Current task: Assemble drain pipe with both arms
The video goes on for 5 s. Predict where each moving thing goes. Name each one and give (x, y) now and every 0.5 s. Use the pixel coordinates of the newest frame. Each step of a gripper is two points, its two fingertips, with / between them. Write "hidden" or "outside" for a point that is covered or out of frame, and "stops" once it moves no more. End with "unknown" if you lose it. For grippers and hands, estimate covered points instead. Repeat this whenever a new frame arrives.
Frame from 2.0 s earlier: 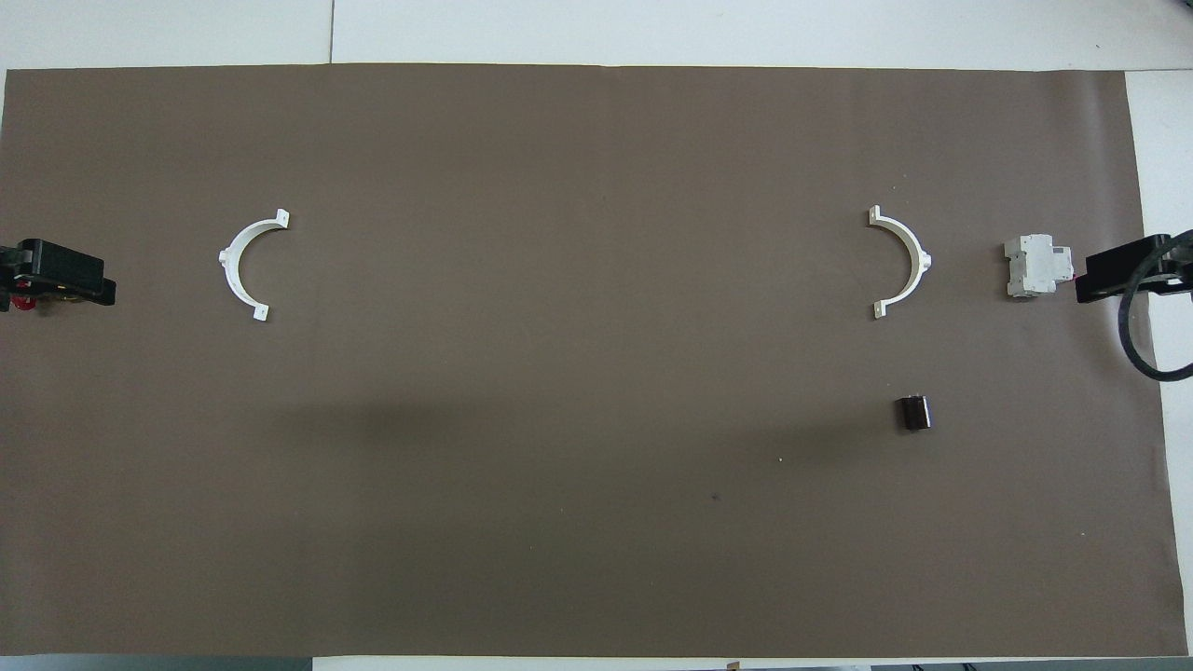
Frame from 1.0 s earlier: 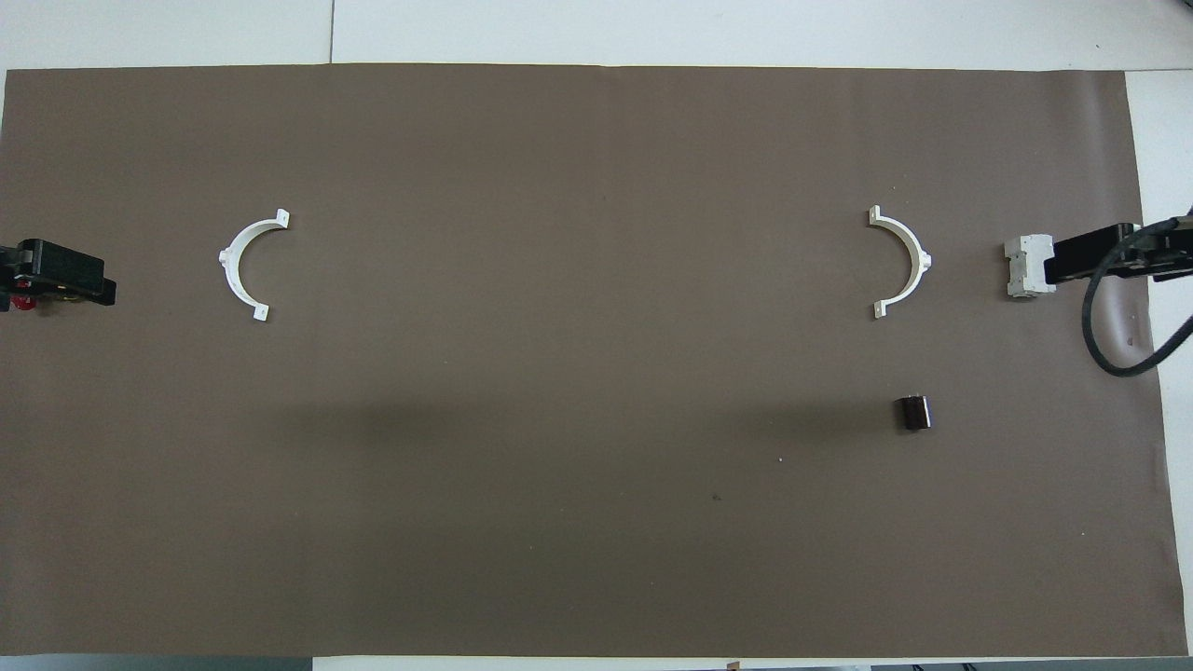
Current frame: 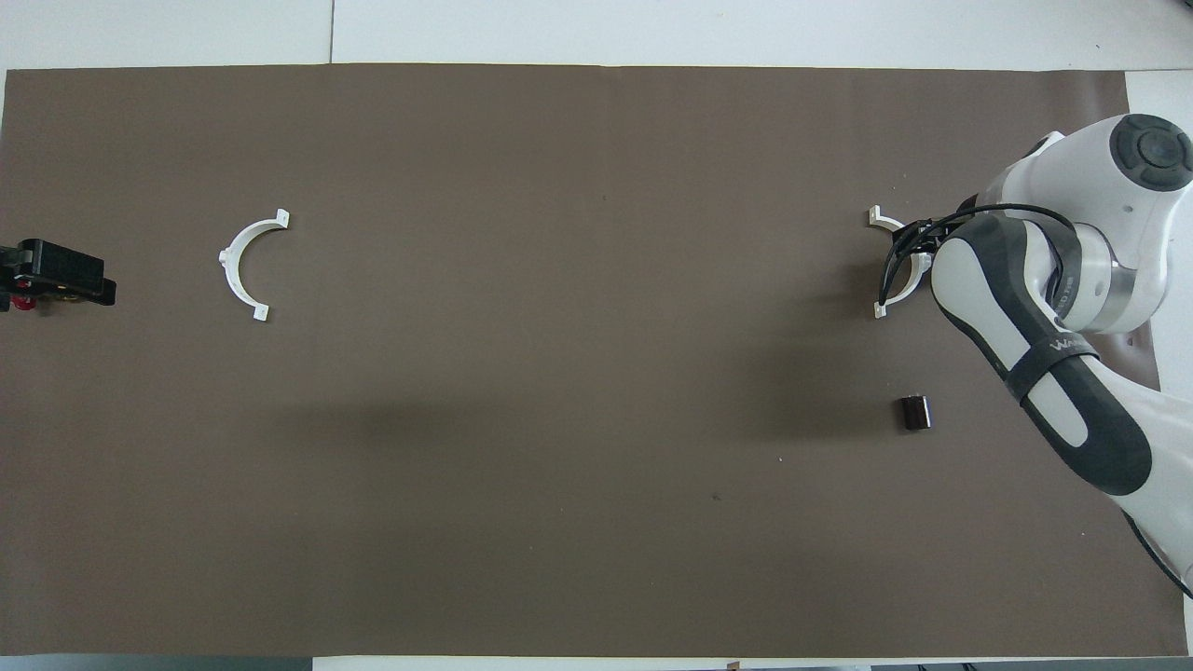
white half-ring pipe clamp: (252, 265) (252, 265) (252, 265) (252, 265) (252, 265) (252, 265) (252, 265) (254, 264) (261, 251) (312, 248) (407, 264)
white half-ring pipe clamp: (900, 261) (900, 261) (902, 262) (801, 252) (666, 268) (636, 291) (629, 299) stops
robot's left gripper: (101, 292)/(1, 299) (105, 292)/(5, 298) (105, 292)/(5, 298) (134, 263)/(44, 271) (215, 243)/(140, 243) (253, 254)/(187, 246) (255, 257)/(196, 247) (242, 255)/(221, 252) (235, 246)/(221, 243) (281, 219)/(265, 216) (432, 247)/(417, 245)
robot's right gripper: (963, 247)/(901, 249) (948, 255)/(905, 259) (934, 258)/(909, 261) (893, 237)/(879, 239) (680, 272)/(666, 272) (663, 288)/(650, 288) (657, 297)/(643, 298) (665, 293)/(632, 295) (752, 232)/(679, 235) (1045, 264)/(940, 261) (1125, 307)/(1017, 304)

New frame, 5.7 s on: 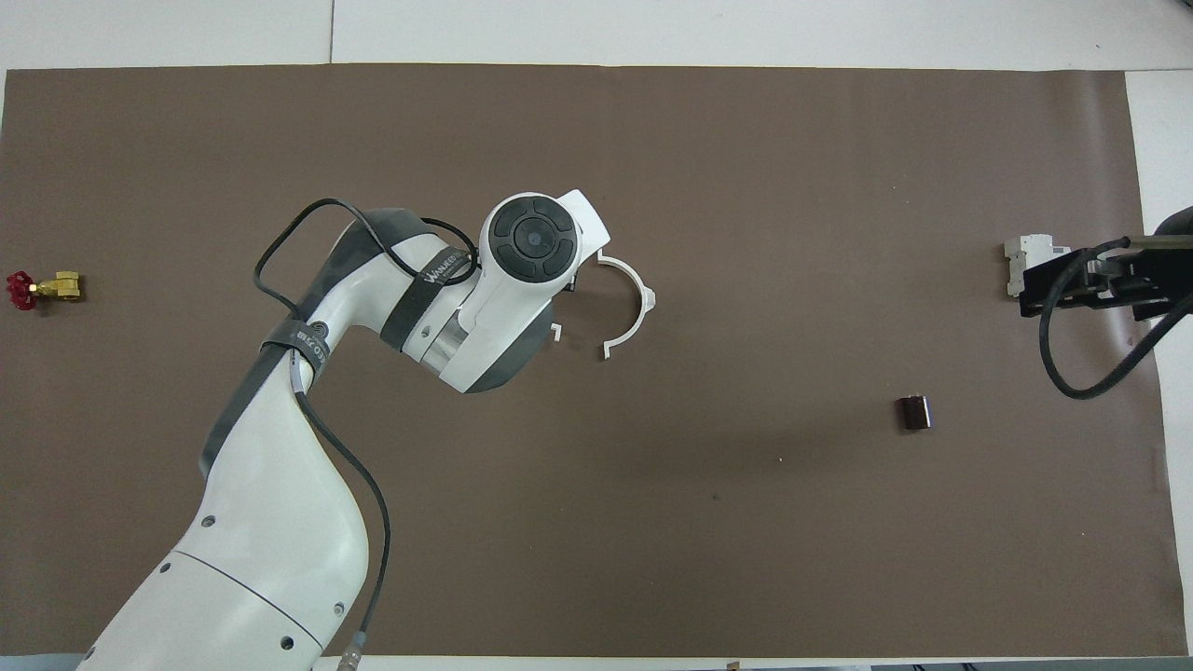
white half-ring pipe clamp: (535, 285) (544, 291) (553, 297) (562, 302) (567, 301) stops
robot's left gripper: (523, 275)/(509, 272) (543, 286)/(529, 283) (548, 292)/(534, 289) (552, 293)/(539, 291) (556, 295)/(542, 294) (557, 295)/(543, 294) (557, 296)/(543, 296) (559, 295)/(545, 294) (559, 295)/(545, 294) (580, 292)/(521, 290) (476, 264)/(403, 268)

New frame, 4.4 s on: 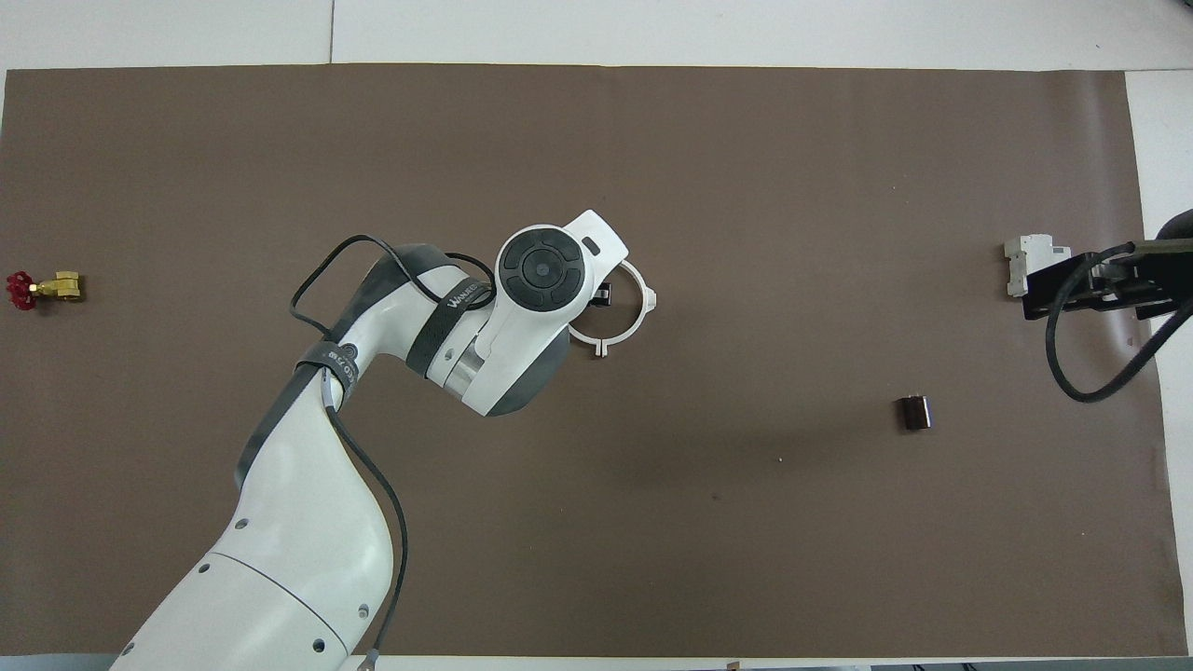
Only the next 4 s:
robot's left gripper: (577, 295)/(527, 292) (508, 264)/(437, 268) (332, 277)/(251, 275) (199, 286)/(110, 286) (131, 270)/(32, 273) (111, 270)/(9, 276) (76, 274)/outside stops
robot's right gripper: (1138, 307)/(1032, 307) (1139, 303)/(1032, 304) (1154, 288)/(1047, 287) (1165, 288)/(1057, 286) stops

